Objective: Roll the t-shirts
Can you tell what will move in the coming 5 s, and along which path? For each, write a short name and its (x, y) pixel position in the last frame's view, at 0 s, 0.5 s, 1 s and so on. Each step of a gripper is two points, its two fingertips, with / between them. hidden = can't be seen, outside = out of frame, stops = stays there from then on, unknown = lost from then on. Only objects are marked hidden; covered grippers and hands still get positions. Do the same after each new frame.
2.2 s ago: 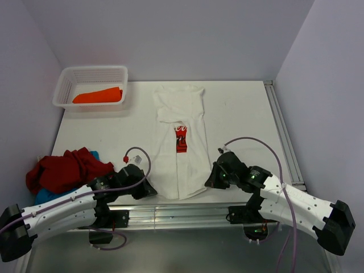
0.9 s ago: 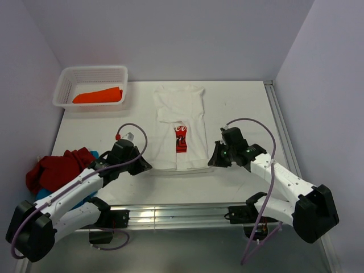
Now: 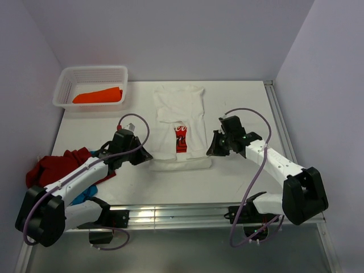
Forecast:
robot's left gripper: (152, 157)/(152, 157) (151, 156)/(151, 156) (152, 155)/(152, 155) (149, 153)/(156, 150) (138, 152)/(150, 147) (139, 167)/(150, 162) (143, 165)/(152, 162) (144, 165)/(153, 162) (145, 166)/(153, 163) (146, 166)/(154, 163) (148, 165)/(155, 163)
robot's right gripper: (208, 153)/(208, 153) (207, 151)/(207, 151) (206, 149)/(206, 149) (202, 144)/(211, 147) (207, 149)/(217, 152) (207, 157)/(217, 160) (207, 159)/(217, 161) (206, 160)/(215, 162) (206, 162)/(213, 163) (206, 161)/(210, 162) (206, 162)/(209, 162)

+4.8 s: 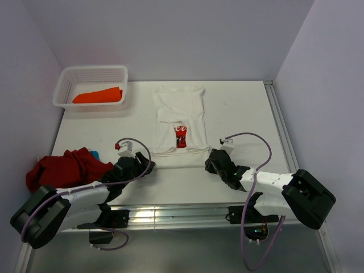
white t-shirt with red print: (180, 127) (180, 127) (180, 128) (179, 128) (179, 132) (179, 135) (179, 135) (179, 131) (179, 129) (179, 127) (179, 125)
robot's left gripper: (147, 165)/(154, 163) (152, 164)/(153, 164) (153, 164)/(153, 164) (152, 155)/(152, 155) (148, 167)/(148, 167) (148, 170)/(148, 170) (148, 169)/(148, 169) (147, 156)/(147, 156) (146, 148)/(146, 148) (148, 141)/(148, 141) (150, 137)/(150, 137)
robot's right gripper: (206, 162)/(209, 162) (206, 162)/(208, 162) (208, 162)/(208, 162) (204, 152)/(204, 152) (207, 164)/(207, 164) (208, 167)/(208, 167) (209, 166)/(209, 166) (210, 154)/(210, 154) (208, 144)/(208, 144) (208, 139)/(208, 139) (207, 132)/(207, 132)

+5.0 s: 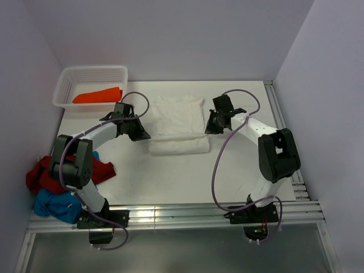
white t-shirt with red print: (179, 125) (179, 125) (180, 124) (180, 124) (179, 124) (179, 124) (179, 124) (179, 124) (179, 126) (179, 137) (178, 147)
robot's left gripper: (150, 137)/(150, 137) (149, 132)/(149, 132) (145, 132)/(152, 127) (143, 127)/(151, 122) (145, 151)/(156, 147) (144, 149)/(155, 146) (147, 150)/(157, 147) (151, 149)/(159, 147) (155, 149)/(155, 149) (151, 158)/(151, 158) (150, 171)/(150, 171)
robot's right gripper: (207, 132)/(207, 132) (206, 128)/(206, 128) (206, 123)/(210, 125) (209, 121)/(210, 121) (204, 140)/(212, 143) (204, 141)/(214, 144) (204, 142)/(210, 144) (204, 142)/(207, 143) (203, 147)/(203, 147) (205, 160)/(205, 160) (205, 171)/(205, 171)

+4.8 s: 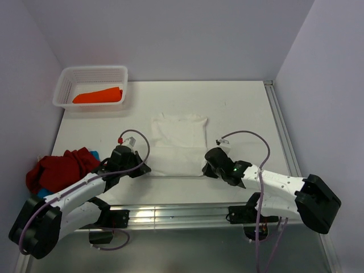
robot's left gripper: (150, 169)/(150, 169) (151, 174)/(151, 174) (149, 163)/(149, 163) (150, 154)/(150, 154) (152, 145)/(152, 145) (149, 153)/(149, 153) (152, 174)/(152, 174) (151, 174)/(151, 174) (150, 168)/(150, 168) (150, 156)/(150, 156) (152, 151)/(152, 151)
robot's right gripper: (204, 169)/(204, 169) (207, 171)/(207, 171) (206, 163)/(206, 163) (207, 153)/(207, 153) (205, 145)/(205, 145) (206, 154)/(206, 154) (208, 172)/(208, 172) (207, 173)/(207, 173) (208, 168)/(208, 168) (211, 155)/(211, 155) (212, 151)/(212, 151)

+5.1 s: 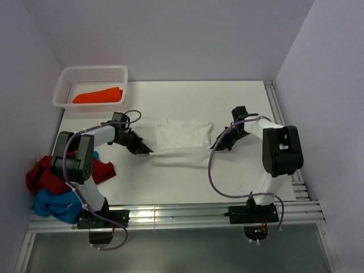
robot's left gripper: (152, 152)/(152, 152) (142, 153)/(150, 140) (135, 142)/(148, 130) (133, 155)/(147, 146) (136, 150)/(149, 143) (142, 151)/(151, 146) (147, 147)/(148, 147) (150, 138)/(150, 138) (153, 135)/(153, 135) (152, 134)/(152, 134) (151, 130)/(156, 128)
robot's right gripper: (211, 151)/(211, 151) (217, 141)/(222, 146) (205, 138)/(219, 146) (199, 151)/(212, 153) (201, 147)/(213, 148) (199, 150)/(204, 150) (201, 149)/(201, 149) (203, 145)/(203, 145) (204, 141)/(204, 141) (201, 150)/(201, 150) (203, 160)/(209, 162)

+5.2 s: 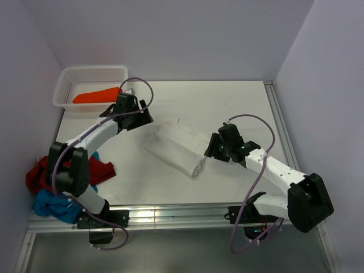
white t-shirt with red print: (178, 148) (179, 148) (180, 147) (181, 147) (181, 147) (182, 147) (183, 147) stops
robot's left gripper: (139, 125)/(153, 120) (135, 152)/(147, 142) (142, 151)/(149, 143) (147, 145)/(147, 144) (150, 138)/(150, 138) (151, 136)/(151, 136) (152, 136)/(152, 136) (152, 135)/(152, 135) (150, 140)/(154, 136) (137, 133)/(143, 125) (144, 139)/(152, 133)
robot's right gripper: (205, 154)/(215, 157) (189, 151)/(205, 147) (173, 155)/(189, 142) (166, 159)/(180, 144) (161, 160)/(173, 146) (163, 159)/(175, 145) (167, 157)/(177, 145) (171, 153)/(179, 143) (174, 152)/(174, 151) stops

